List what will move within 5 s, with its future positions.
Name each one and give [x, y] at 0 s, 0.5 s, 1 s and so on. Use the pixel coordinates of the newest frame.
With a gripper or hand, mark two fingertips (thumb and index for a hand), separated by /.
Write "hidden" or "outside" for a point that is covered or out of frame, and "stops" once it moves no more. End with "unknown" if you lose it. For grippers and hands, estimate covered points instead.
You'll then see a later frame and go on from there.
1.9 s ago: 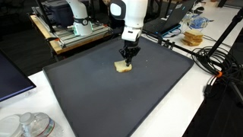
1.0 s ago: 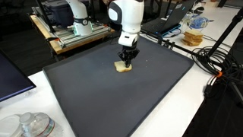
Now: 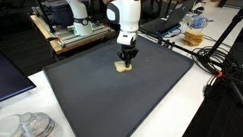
gripper: [126, 64]/[129, 64] [126, 64]/[129, 64] [126, 64]/[129, 64] [126, 64]/[129, 64] [126, 64]/[129, 63] [124, 63]/[127, 62] [123, 59]/[126, 58] [123, 55]/[125, 54] [126, 51]/[128, 51] [129, 48]/[131, 48] [130, 50]/[132, 51]

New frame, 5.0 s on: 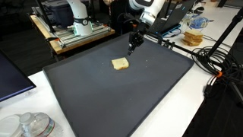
human hand on the left: outside outside outside [131, 1]/[127, 2] [125, 2]/[123, 5] [117, 1]/[115, 2] outside outside outside outside outside
gripper: [130, 50]/[132, 51] [130, 54]/[132, 55] [132, 55]/[134, 56] [134, 56]/[135, 56] [131, 58]/[134, 57] [127, 62]/[130, 61] [123, 64]/[126, 63] [122, 65]/[125, 64] [120, 67]/[122, 65] [115, 59]/[118, 57] [112, 53]/[115, 51]

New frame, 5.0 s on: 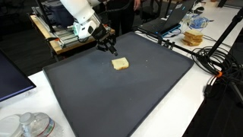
gripper: [112, 53]/[115, 51] [111, 50]/[114, 48] [114, 47]/[117, 46] [116, 46]/[119, 45] [116, 45]/[119, 44] [122, 40]/[124, 39] [120, 49]/[123, 48] [119, 56]/[122, 55] [119, 60]/[122, 59] stops

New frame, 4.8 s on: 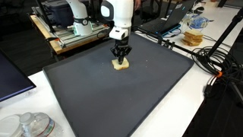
gripper: [119, 61]/[122, 61] [119, 61]/[122, 61] [119, 61]/[122, 61] [119, 61]/[122, 61] [119, 62]/[122, 61] [119, 62]/[122, 61] [119, 62]/[122, 61] [119, 62]/[122, 61] [118, 61]/[120, 60] [117, 57]/[119, 56] [117, 54]/[120, 54]

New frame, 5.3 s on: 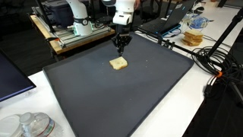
human hand on the left: outside outside outside outside outside [129, 2]/[127, 7] [122, 3]/[120, 10] [117, 3]/[115, 10] outside outside outside
gripper: [119, 52]/[122, 52] [122, 49]/[125, 49] [124, 49]/[126, 50] [125, 53]/[127, 54] [127, 55]/[129, 56] [130, 57]/[132, 57] [127, 61]/[130, 60] [124, 65]/[127, 63] [122, 66]/[124, 64] [117, 69]/[119, 66] [114, 69]/[117, 67]

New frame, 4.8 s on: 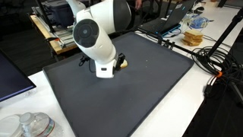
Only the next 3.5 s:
human hand on the right: [136, 8]/[137, 10] [134, 9]/[136, 11] stops
gripper: [116, 70]/[118, 67] [113, 66]/[115, 64] [109, 62]/[112, 60] [107, 58]/[110, 56] [107, 54]/[110, 52] [112, 48]/[115, 46] [114, 46]/[116, 45] [112, 39]/[114, 38]

